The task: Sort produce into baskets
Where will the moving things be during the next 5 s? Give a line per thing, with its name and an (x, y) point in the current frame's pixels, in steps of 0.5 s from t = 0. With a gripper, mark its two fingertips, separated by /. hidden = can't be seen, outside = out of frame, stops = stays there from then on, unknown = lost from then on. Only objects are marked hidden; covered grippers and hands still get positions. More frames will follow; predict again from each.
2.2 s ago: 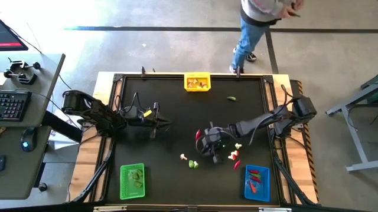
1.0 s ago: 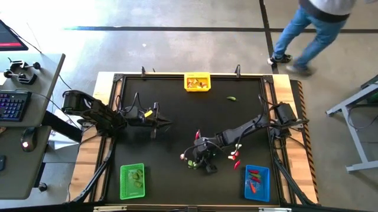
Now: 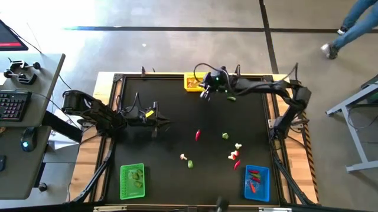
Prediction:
red chili pepper: (198, 135) (198, 135) (198, 135) (197, 135) (197, 136) (200, 138) (211, 148) hidden hidden hidden hidden
right gripper: (203, 83)/(201, 87) (202, 82)/(200, 86) (198, 85)/(197, 91) (197, 101)/(197, 106) (196, 119)/(198, 123) (199, 136)/(202, 140) (218, 152)/(220, 156) (246, 179)/(250, 182) (248, 178)/(251, 182) stops

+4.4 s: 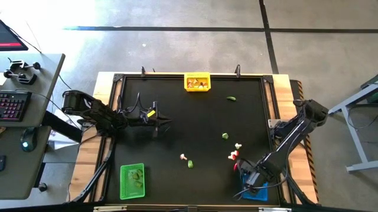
red-capped toy mushroom: (235, 153) (235, 153) (235, 153) (235, 157) hidden hidden hidden hidden (201, 93) hidden hidden
pale cauliflower floret: (238, 146) (238, 146) hidden (241, 154) (244, 160) stops
right gripper: (249, 178)/(253, 181) (247, 176)/(252, 180) (233, 157)/(239, 163) (229, 149)/(233, 156) (229, 153)/(234, 159) (232, 155)/(237, 160) (233, 155)/(236, 159) (217, 143)/(220, 147) (202, 91)/(201, 95) (201, 80)/(199, 84) (198, 79)/(196, 85)

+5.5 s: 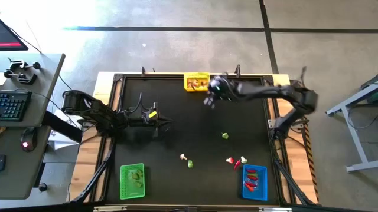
green chili pepper: hidden (232, 98) (232, 98) (232, 98) (232, 98) (232, 99) (234, 102) (236, 124) (246, 155) (255, 173) (259, 179)
right gripper: (207, 88)/(205, 94) (219, 124)/(220, 130) (223, 112)/(223, 119) (228, 101)/(226, 108) (232, 95)/(229, 101) (234, 97)/(232, 102) (235, 100)/(234, 104) (238, 122)/(237, 126) (245, 153)/(247, 156) (253, 171)/(257, 174) (251, 174)/(255, 177)

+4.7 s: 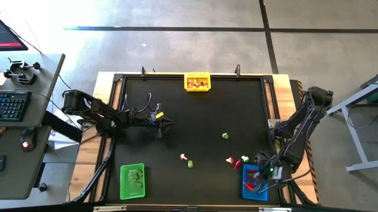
red-capped toy mushroom: (230, 160) hidden hidden hidden hidden hidden hidden hidden (200, 92) hidden hidden
right gripper: (256, 177)/(260, 180) (247, 171)/(252, 175) (239, 165)/(244, 170) (231, 160)/(237, 166) (229, 159)/(234, 164) (229, 158)/(232, 163) (228, 158)/(231, 161) (218, 132)/(219, 136) (200, 90)/(200, 94) (200, 80)/(198, 84) (197, 79)/(195, 85)

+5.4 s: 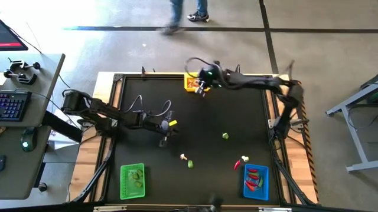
left gripper: (180, 131)/(179, 133) (184, 142)/(181, 145) (189, 153)/(184, 158) (193, 161)/(187, 166) (193, 162)/(189, 166) (188, 166)/(185, 168) (177, 172)/(174, 174) (166, 178)/(163, 180) (143, 185)/(140, 187) (135, 183)/(131, 184) (135, 181)/(130, 183)
right gripper: (198, 81)/(196, 87) (205, 90)/(203, 94) (212, 99)/(211, 102) (216, 105)/(216, 106) (216, 105)/(216, 106) (216, 105)/(216, 106) (216, 105)/(216, 107) (217, 106)/(217, 107) stops

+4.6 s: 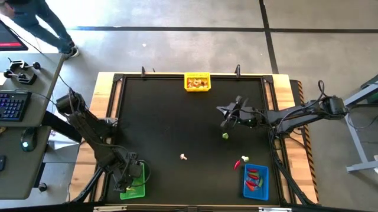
pale cauliflower floret: (245, 158) (245, 158) (245, 158) (245, 158) (245, 158) hidden hidden hidden (247, 158) (250, 160) (255, 162)
left gripper: (134, 182)/(131, 183) (135, 181)/(130, 183) (140, 180)/(132, 184) (139, 181)/(131, 183) (144, 169)/(138, 171) (150, 160)/(146, 161) (157, 157)/(154, 158) stops
right gripper: (216, 107)/(216, 108) (217, 106)/(216, 110) (217, 108)/(216, 111) (216, 111)/(215, 115) (219, 142)/(221, 148) (231, 165)/(237, 170) (235, 165)/(241, 170) (236, 161)/(242, 166) (239, 159)/(245, 163) (242, 163)/(246, 165) (243, 166)/(246, 169)

